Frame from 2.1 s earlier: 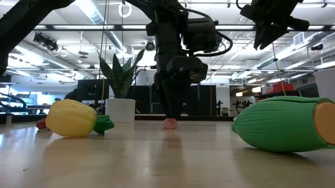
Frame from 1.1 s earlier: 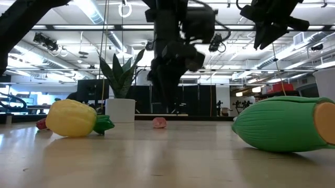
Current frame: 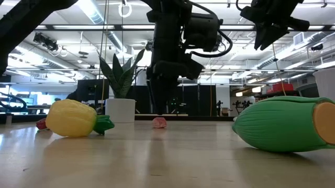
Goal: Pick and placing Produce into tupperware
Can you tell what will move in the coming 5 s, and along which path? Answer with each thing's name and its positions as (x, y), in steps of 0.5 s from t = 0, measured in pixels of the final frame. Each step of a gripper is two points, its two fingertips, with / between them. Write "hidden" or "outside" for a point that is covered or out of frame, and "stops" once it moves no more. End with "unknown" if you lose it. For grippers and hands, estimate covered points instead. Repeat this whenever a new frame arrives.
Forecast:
small pink toy food: (160, 123) (160, 123) (160, 123) (160, 123) (160, 123) (160, 123) (160, 123) (160, 123) (193, 88) (255, 28) (282, 15)
robot's left gripper: (157, 113)/(159, 116) (158, 114)/(161, 116) (159, 114)/(162, 116) (160, 114)/(163, 116) (144, 121)/(146, 125) (151, 122)/(154, 126) (156, 123)/(160, 127) (158, 124)/(160, 126) (180, 106)/(181, 106) outside (282, 24)/(285, 19)

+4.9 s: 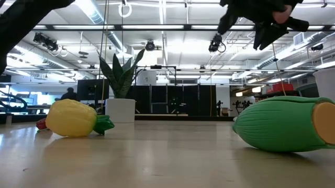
small pink toy food: (282, 14) (284, 18) (286, 23) (331, 5) hidden hidden hidden hidden hidden hidden hidden
robot's left gripper: (282, 16)/(284, 12) (283, 27)/(286, 23) (287, 23)/(291, 18) outside outside outside (332, 46)/outside (209, 29)/(217, 10) (148, 30)/(152, 20) outside outside
robot's right gripper: (254, 49)/(259, 50) (254, 49)/(259, 50) (254, 49)/(259, 50) (254, 49)/(259, 50) (253, 48)/(258, 49) (253, 48)/(258, 49) (253, 48)/(258, 49) (253, 48)/(258, 49) (255, 49)/(260, 51) (258, 31)/(263, 37) (277, 23)/(285, 32)

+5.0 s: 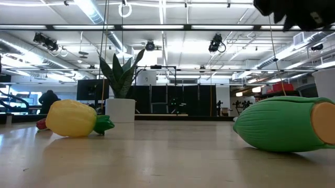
robot's right gripper: (277, 23)/(285, 32) (291, 40)/(311, 60) (243, 15)/(259, 38) outside/(245, 25) outside/(217, 24) (243, 33)/(259, 52) (248, 53)/(266, 69) (261, 76)/(285, 87) (270, 101)/(293, 106) (273, 98)/(301, 104) (272, 94)/(311, 100)

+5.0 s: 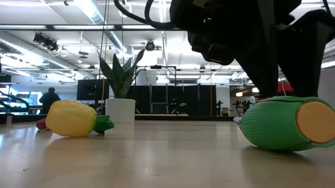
green toy corn: (289, 124) (284, 123) (266, 122) (269, 122) (267, 122) (268, 122) (268, 122) (275, 122) (306, 122) (319, 123) (319, 123)
robot's right gripper: (272, 94)/(311, 100) (282, 132)/(332, 133) (265, 130)/(313, 132) (241, 22)/(257, 55) (263, 55)/(232, 73) (275, 90)/(240, 99) (297, 88)/(252, 100) (321, 109)/(259, 116) (318, 129)/(265, 128) (294, 96)/(254, 108) (304, 76)/(317, 92)

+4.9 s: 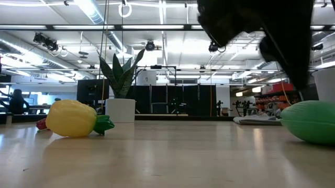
green toy corn: (319, 123) (319, 123) (319, 123) (319, 123) (319, 123) (319, 123) (319, 123) (314, 123) (308, 123) (310, 124) (313, 125)
white plastic basket: (328, 103) (328, 103) (328, 103) (328, 103) (328, 103) (328, 103) (322, 102) (282, 102) (235, 103) (226, 103) (226, 103)
robot's right gripper: (301, 67)/(304, 89) (289, 89)/(314, 93) (303, 91)/outside (297, 49)/(332, 62) outside outside (328, 96)/(329, 96) (247, 109)/(247, 109) (174, 79)/(174, 79) outside outside

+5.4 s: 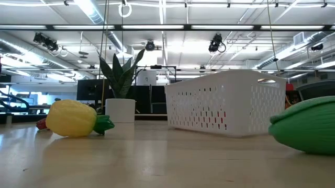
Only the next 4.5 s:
green toy corn: (315, 125) (324, 124) (325, 124) (325, 124) (325, 124) (325, 124) (325, 124) (325, 124) (325, 124) (316, 124)
robot's right gripper: outside outside outside outside/(316, 49) outside/(294, 66) outside/(294, 79) outside/(269, 59) outside/(250, 90) outside/(288, 116) outside/(271, 138)

